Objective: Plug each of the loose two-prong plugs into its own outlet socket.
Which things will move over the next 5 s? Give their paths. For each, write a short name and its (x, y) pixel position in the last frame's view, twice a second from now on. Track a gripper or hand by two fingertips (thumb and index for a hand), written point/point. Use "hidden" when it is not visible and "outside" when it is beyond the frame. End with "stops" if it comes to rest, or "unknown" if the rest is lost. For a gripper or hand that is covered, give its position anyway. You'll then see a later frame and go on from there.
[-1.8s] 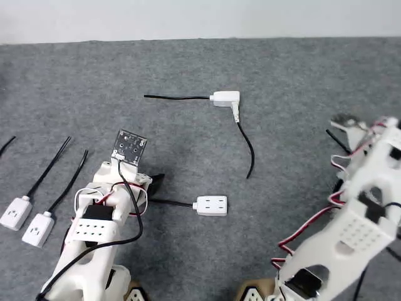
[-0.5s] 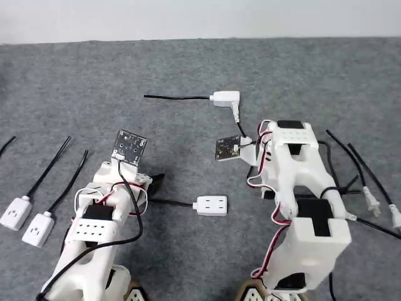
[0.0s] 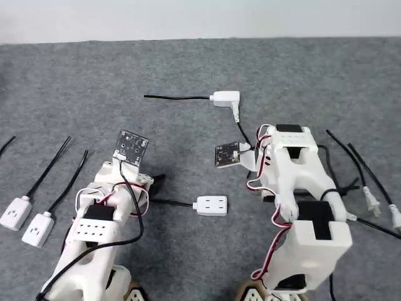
white two-prong plug with black cord: (271, 194) (269, 193) (260, 192) (251, 191) (242, 191) (239, 195) (235, 198) (233, 201) hidden hidden hidden
left gripper: (145, 171)/(166, 174) (147, 171)/(167, 176) (157, 170)/(181, 177) (167, 169)/(194, 178) (176, 169)/(206, 180) (180, 173)/(211, 187) (184, 178)/(216, 194) (187, 180)/(219, 199) (187, 180)/(219, 198) (187, 179)/(218, 198) (182, 177)/(211, 192)
right gripper: (271, 187)/(268, 200) (271, 187)/(269, 199) (261, 186)/(260, 199) (252, 185)/(250, 198) (244, 184)/(242, 198) (241, 188)/(238, 201) (238, 192)/(234, 205) (235, 195)/(232, 209) (235, 198)/(231, 211) stops

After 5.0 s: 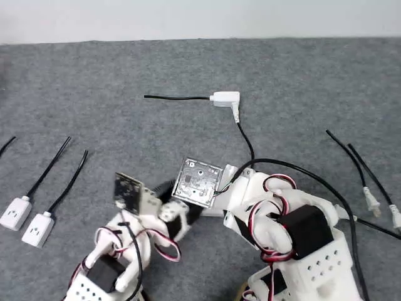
white outlet socket with black cord: (211, 206) (211, 206) (211, 206) (211, 206) (211, 206) (211, 209) (212, 211) (210, 213) (209, 215) hidden hidden
white two-prong plug with black cord: hidden hidden (224, 189) (222, 197) (222, 199) (222, 201) (221, 204) (218, 210) (216, 214) hidden hidden
left gripper: (182, 177)/(211, 192) (107, 171)/(135, 164) (101, 181)/(128, 174) (105, 181)/(132, 176) stops
right gripper: (234, 200)/(229, 213) (236, 193)/(231, 206) (226, 182)/(227, 194) (224, 191)/(227, 203) (224, 193)/(227, 204) (224, 195)/(227, 208) (222, 199)/(226, 214) (217, 202)/(221, 217) (217, 197)/(220, 210) (238, 156)/(237, 168) (260, 115)/(254, 126)

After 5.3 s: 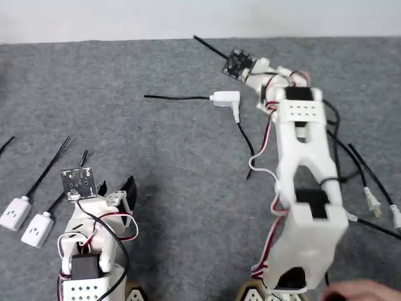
left gripper: (105, 181)/(132, 176) (105, 181)/(132, 176) (105, 181)/(132, 176) (102, 183)/(129, 177) (94, 188)/(121, 181) (87, 193)/(114, 185) (87, 194)/(114, 187) (77, 193)/(109, 186) (59, 191)/(100, 185) (42, 189)/(90, 183) (28, 198)/(68, 200)
right gripper: (273, 91)/(264, 100) (274, 77)/(264, 86) (277, 79)/(263, 87) (281, 101)/(265, 112) (285, 139)/(272, 156) (289, 177)/(279, 200) (286, 203)/(275, 226) (283, 213)/(271, 235) (283, 216)/(268, 234) (282, 219)/(266, 233) (281, 221)/(264, 233)
human hand: (321, 299)/(330, 287) (313, 285)/(303, 270) outside outside outside outside outside outside outside outside outside

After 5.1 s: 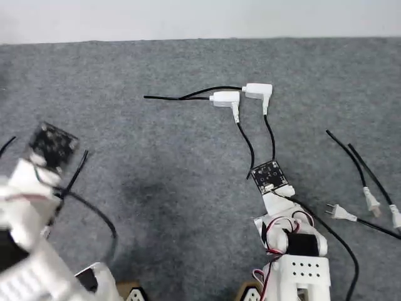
white outlet socket with black cord: (39, 230) (39, 230) (39, 230) (39, 230) (53, 226) (87, 216) (122, 206) (163, 193) (190, 184) (201, 186) (203, 190)
left gripper: (26, 201)/(61, 206) (16, 208)/(47, 217) (25, 218)/(55, 228) (27, 222)/(53, 232) (43, 219)/(63, 232) (81, 208)/(92, 224) (118, 196)/(122, 216) (162, 183)/(160, 205) (191, 174)/(189, 194) (202, 176)/(200, 196) (204, 178)/(208, 209)
right gripper: (281, 221)/(264, 233) (281, 221)/(264, 233) (281, 221)/(264, 233) (281, 221)/(264, 233) (281, 221)/(264, 233) (281, 221)/(264, 233) (281, 221)/(264, 233) (285, 219)/(268, 231) (302, 214)/(283, 221) stops

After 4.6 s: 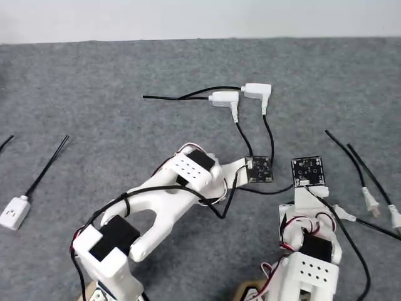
left gripper: (204, 176)/(202, 197) (204, 179)/(210, 212) (200, 179)/(204, 208) (197, 170)/(200, 196) (174, 165)/(184, 188) (137, 174)/(157, 191) (128, 186)/(149, 195) (128, 185)/(151, 192) (128, 185)/(151, 191) (130, 185)/(153, 192) (131, 185)/(154, 193)
right gripper: (303, 214)/(283, 221) (303, 214)/(283, 221) (303, 214)/(283, 221) (301, 213)/(282, 220) (301, 213)/(281, 220) (301, 213)/(282, 222) (317, 205)/(298, 216) (344, 193)/(326, 207) (352, 198)/(337, 216) (351, 203)/(338, 222) (346, 207)/(339, 220)

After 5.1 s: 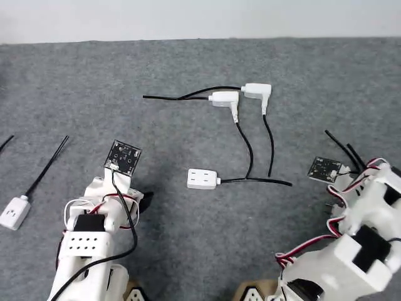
white two-prong plug with black cord: (342, 213) (332, 211) (313, 205) (293, 198) (288, 197) (282, 196) (263, 198) (258, 204) (251, 203) stops
left gripper: (132, 185)/(154, 193) (132, 185)/(154, 193) (132, 185)/(154, 193) (132, 185)/(154, 193) (132, 185)/(154, 193) (133, 185)/(156, 193) (140, 186)/(162, 194) stops
right gripper: (345, 208)/(339, 219) (335, 205)/(329, 217) (317, 200)/(311, 211) (297, 193)/(291, 204) (292, 191)/(287, 202) (286, 191)/(281, 202) (267, 193)/(262, 205) (261, 198)/(256, 210) (253, 197)/(250, 209) stops

